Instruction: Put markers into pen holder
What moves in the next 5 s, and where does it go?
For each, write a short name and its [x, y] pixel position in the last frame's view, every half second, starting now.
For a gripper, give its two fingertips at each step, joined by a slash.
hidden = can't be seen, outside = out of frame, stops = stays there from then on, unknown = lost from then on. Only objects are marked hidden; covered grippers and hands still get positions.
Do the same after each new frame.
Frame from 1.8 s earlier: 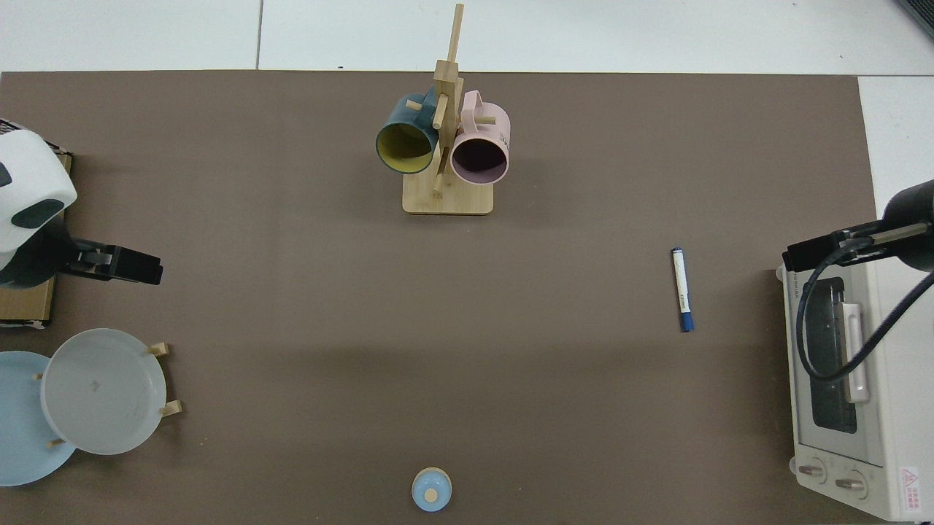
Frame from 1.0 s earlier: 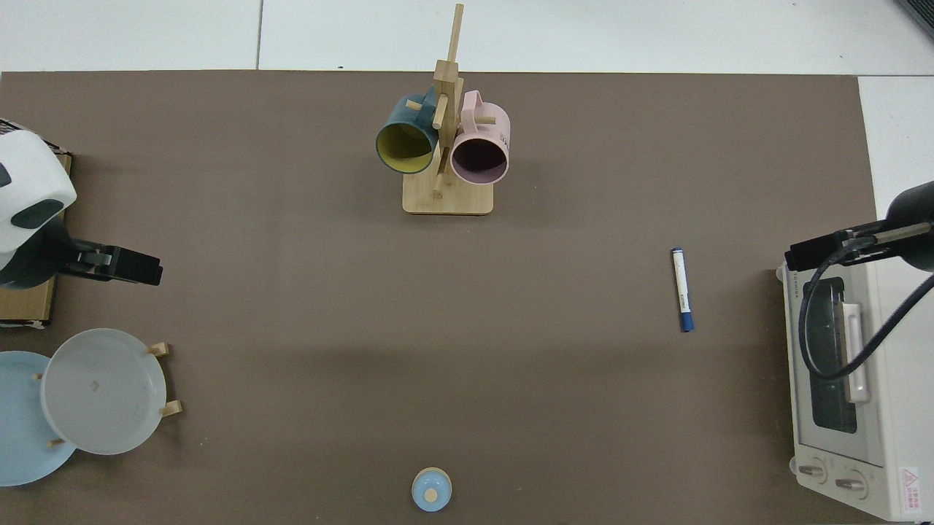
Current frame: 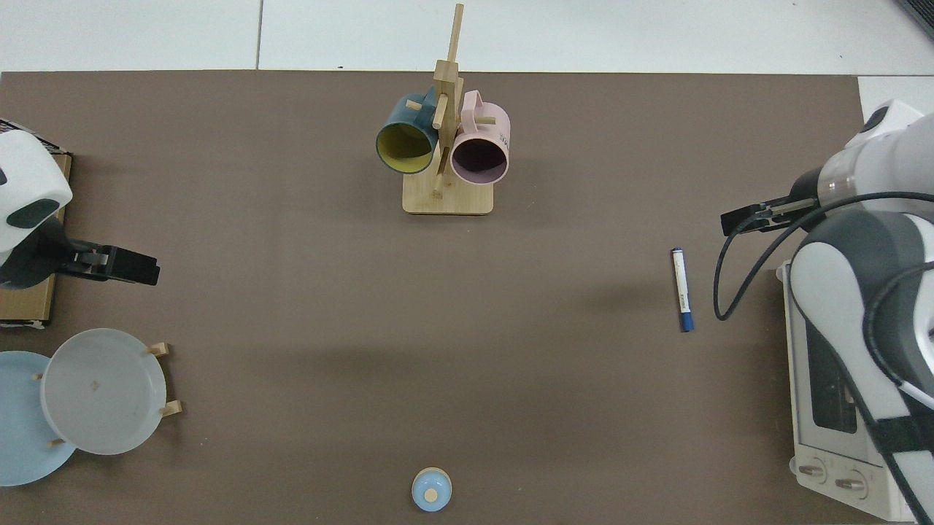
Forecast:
white marker with blue cap: [682, 289] [682, 289] [682, 289] [682, 289] [682, 289] [649, 299] [559, 304] [440, 314] [367, 329] [344, 338] [344, 338]
robot's left gripper: [153, 276]/[78, 267] [153, 276]/[78, 267] [153, 277]/[78, 268] [153, 277]/[78, 268] [153, 279]/[78, 270] [154, 283]/[80, 273] [156, 303]/[100, 260] [187, 299]/[176, 227] [251, 290]/[258, 213] [280, 356]/[265, 278] [284, 393]/[262, 315]
robot's right gripper: [786, 219]/[724, 230] [736, 242]/[682, 250] [719, 270]/[668, 274] [715, 270]/[666, 274] [692, 271]/[675, 273] [671, 288]/[662, 287] [569, 293]/[562, 284] [464, 314]/[459, 303] [399, 330]/[396, 317] [377, 346]/[376, 333] [378, 345]/[376, 332]

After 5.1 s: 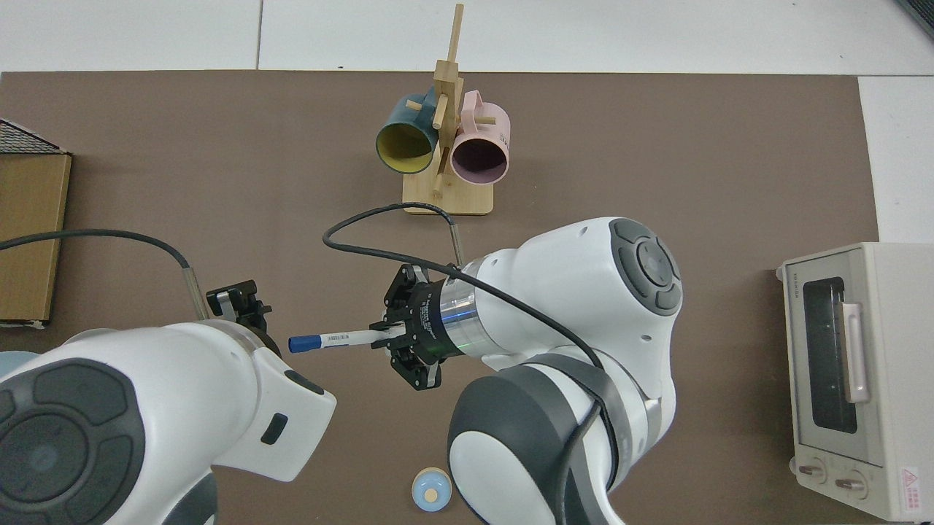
white marker with blue cap: [344, 338] [344, 338] [344, 338] [345, 340] [333, 337] [271, 325] [114, 306] hidden hidden hidden hidden
robot's left gripper: [286, 392]/[264, 315] [312, 373]/[297, 307] [331, 386]/[314, 309] [326, 353]/[321, 334] [323, 354]/[320, 338] [237, 347]/[231, 332] [61, 335]/[52, 321] outside outside outside outside
robot's right gripper: [378, 345]/[376, 332] [378, 345]/[376, 332] [379, 346]/[378, 333] [377, 349]/[376, 336] [380, 356]/[375, 328] [466, 385]/[424, 325] [663, 324]/[593, 306] [790, 279]/[716, 283] [882, 258]/[804, 271] [903, 262]/[824, 277] [899, 263]/[821, 278]

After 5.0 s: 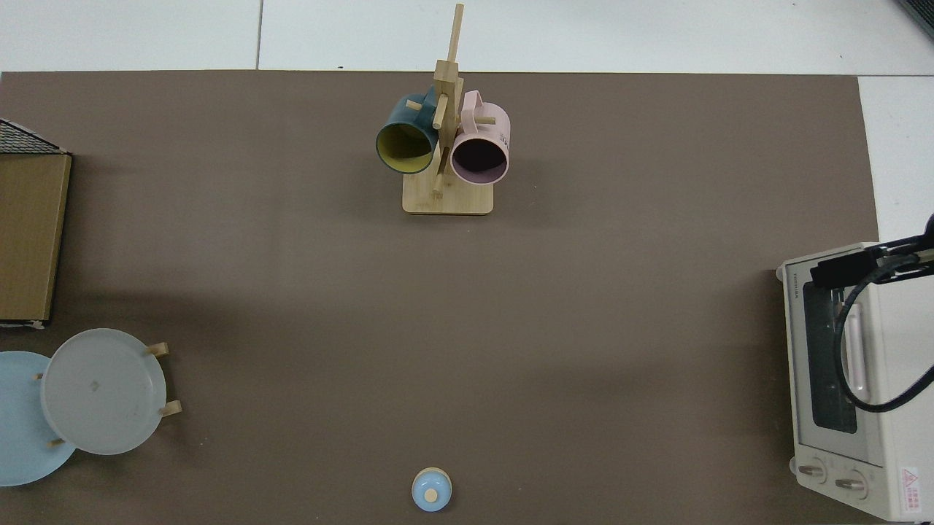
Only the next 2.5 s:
robot's left gripper: outside outside outside [94, 233]/[32, 201] [117, 241]/[41, 233] [141, 263]/[67, 257]

